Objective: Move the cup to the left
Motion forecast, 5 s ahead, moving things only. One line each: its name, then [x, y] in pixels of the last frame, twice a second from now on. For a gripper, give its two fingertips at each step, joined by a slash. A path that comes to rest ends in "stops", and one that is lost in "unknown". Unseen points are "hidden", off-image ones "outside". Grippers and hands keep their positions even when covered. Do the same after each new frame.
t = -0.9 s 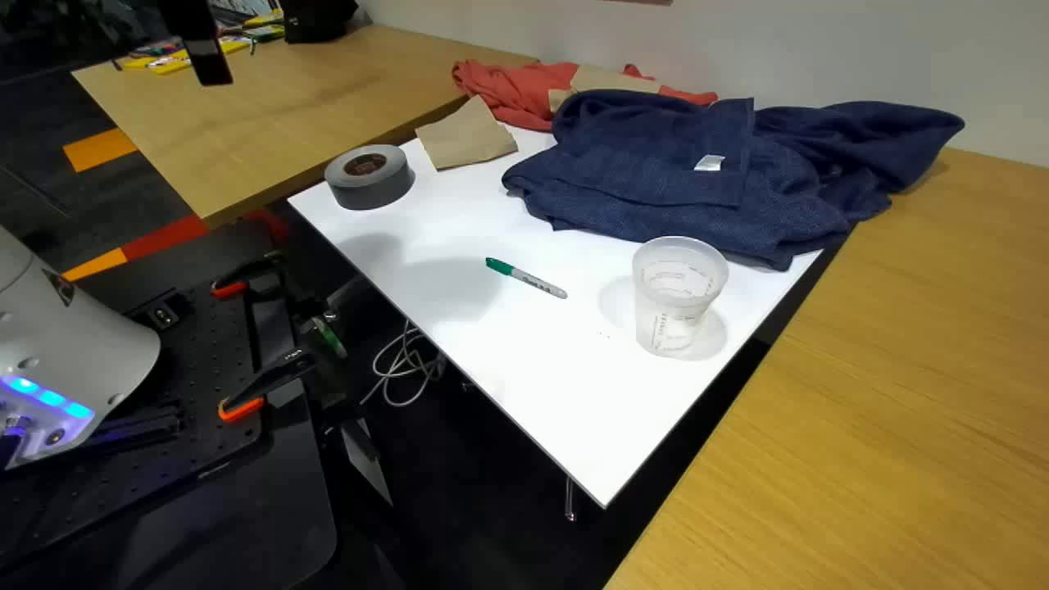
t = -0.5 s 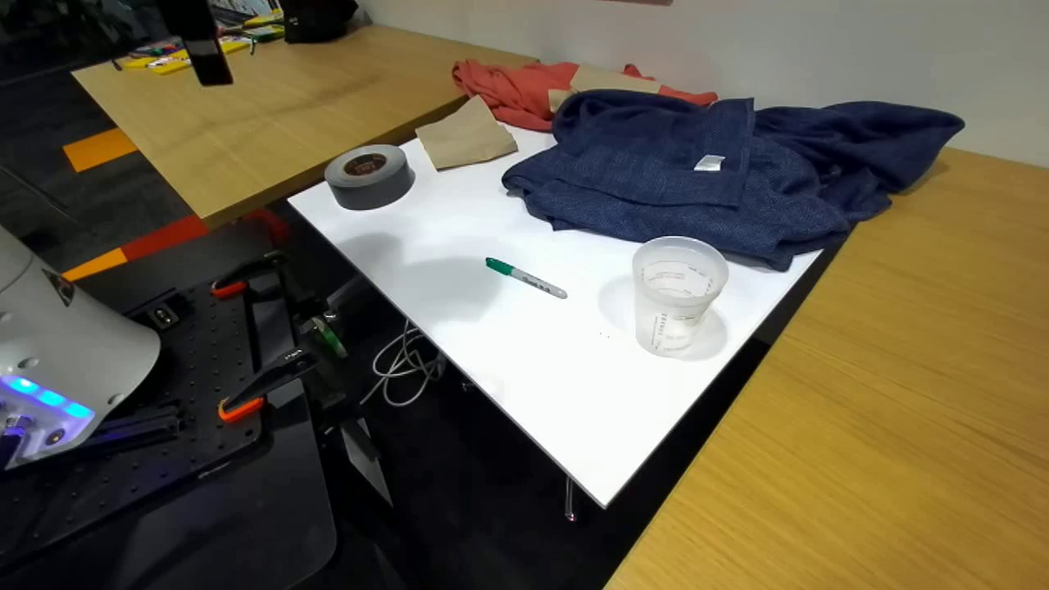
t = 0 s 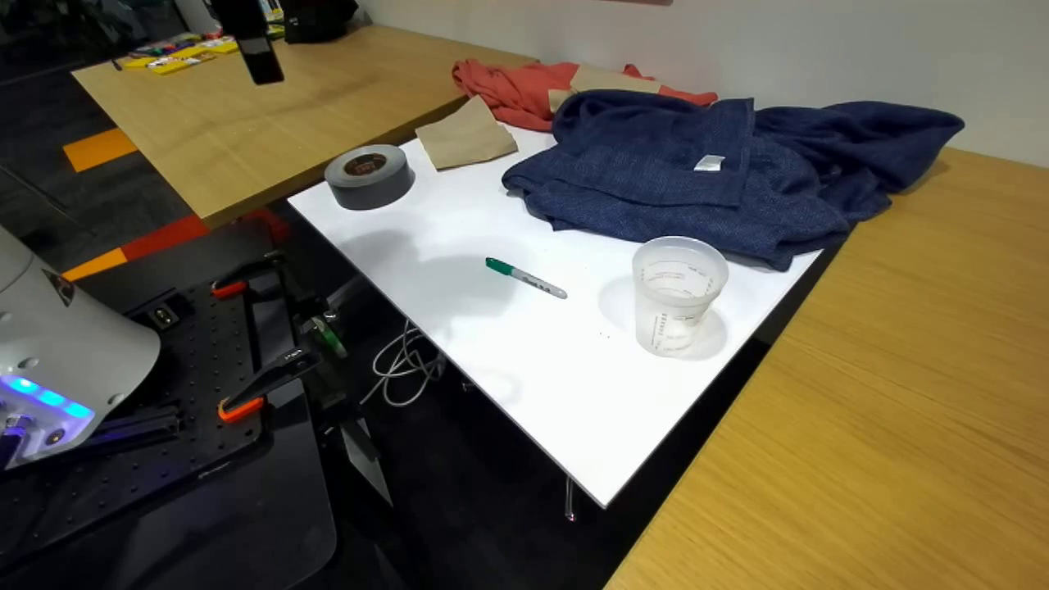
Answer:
translucent plastic measuring cup: [677, 295] [677, 295] [677, 295] [677, 295] [677, 295] [677, 295] [677, 295] [676, 292] [687, 275] [643, 234] [551, 191]
gripper: [278, 79]/[260, 33] [415, 112]/[395, 69] [534, 154]/[507, 111] [609, 189]/[576, 147] [657, 223]/[620, 181] [675, 259]/[640, 212] [665, 282]/[641, 243] [655, 275]/[649, 264] [669, 260]/[667, 257] [648, 209]/[647, 206] [534, 166]/[533, 163]

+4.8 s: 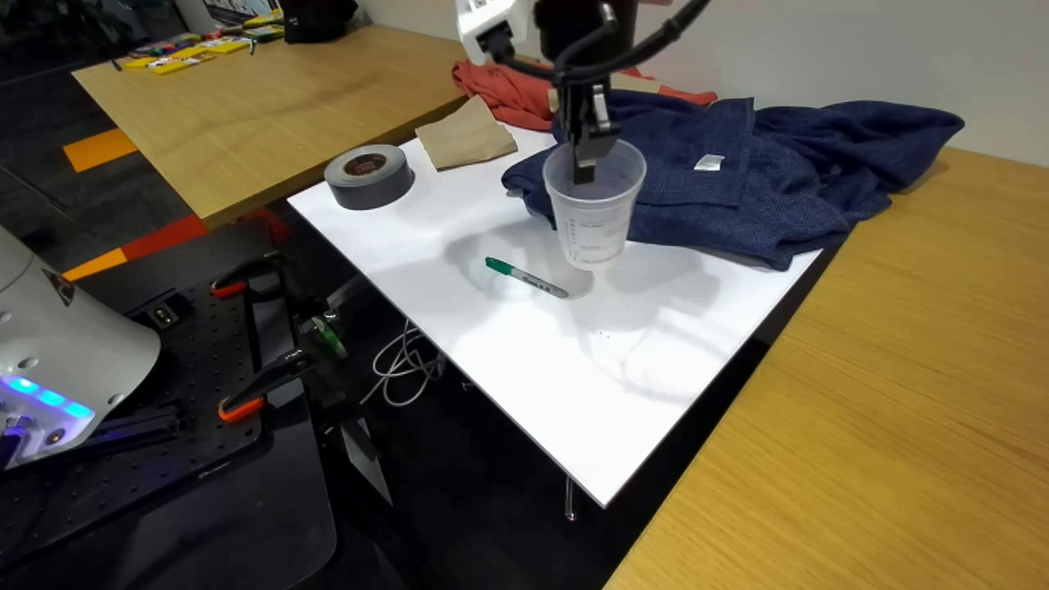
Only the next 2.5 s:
translucent plastic measuring cup: [593, 202] [487, 174] [435, 159] [440, 163] [449, 168] [457, 173]
gripper: [584, 181]/[582, 178] [473, 154]/[472, 152] [421, 144]/[420, 143] [423, 148]/[421, 147] [440, 157]/[438, 156] [447, 164]/[435, 161]

